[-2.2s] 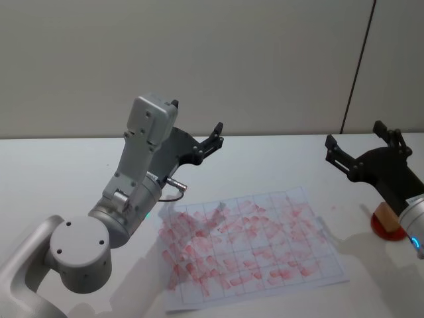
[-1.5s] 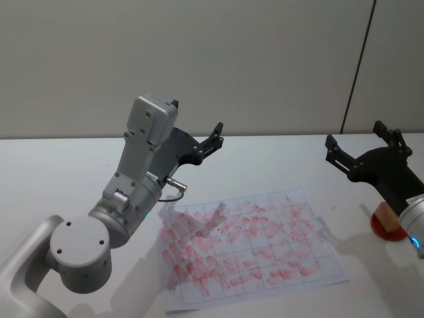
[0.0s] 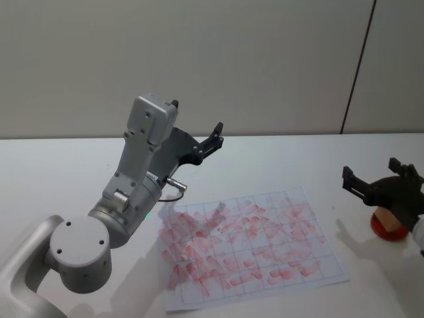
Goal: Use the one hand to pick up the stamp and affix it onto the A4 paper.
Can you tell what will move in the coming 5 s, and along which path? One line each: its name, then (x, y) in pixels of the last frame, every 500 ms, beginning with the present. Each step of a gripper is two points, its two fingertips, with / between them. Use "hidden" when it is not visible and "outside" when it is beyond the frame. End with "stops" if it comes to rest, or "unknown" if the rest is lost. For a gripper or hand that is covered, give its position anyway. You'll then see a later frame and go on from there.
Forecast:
wooden stamp: (388, 217) (388, 217) (388, 217) (388, 217) (388, 218) (389, 216) (391, 202) (375, 190) (344, 204) (325, 224) (322, 230)
right gripper: (346, 168)/(392, 160) (355, 182)/(398, 174) (363, 195)/(403, 188) (371, 204)/(403, 198) (377, 209)/(399, 204) (383, 211)/(397, 208) (385, 196)/(399, 193) (370, 185)/(383, 182) (337, 199)/(351, 196) (318, 219)/(332, 215) (314, 226)/(328, 222)

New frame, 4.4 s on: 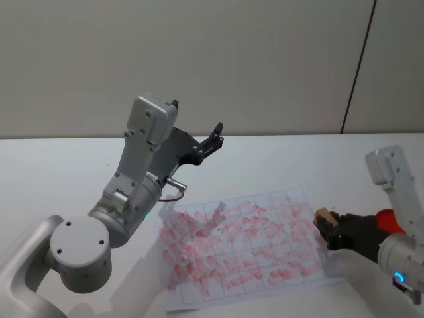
wooden stamp: (326, 223) (323, 229) (319, 235) (316, 242) (315, 239) (324, 208) (350, 192) (383, 196) (396, 204) (397, 215) (397, 219)
right gripper: (319, 218)/(333, 214) (315, 225)/(329, 221) (312, 232)/(326, 228) (308, 239)/(322, 235) (307, 237)/(321, 232) (316, 205)/(330, 201) (342, 188)/(356, 184) (375, 192)/(390, 189) (387, 199)/(403, 196) (386, 207)/(404, 204) (385, 198)/(410, 194)

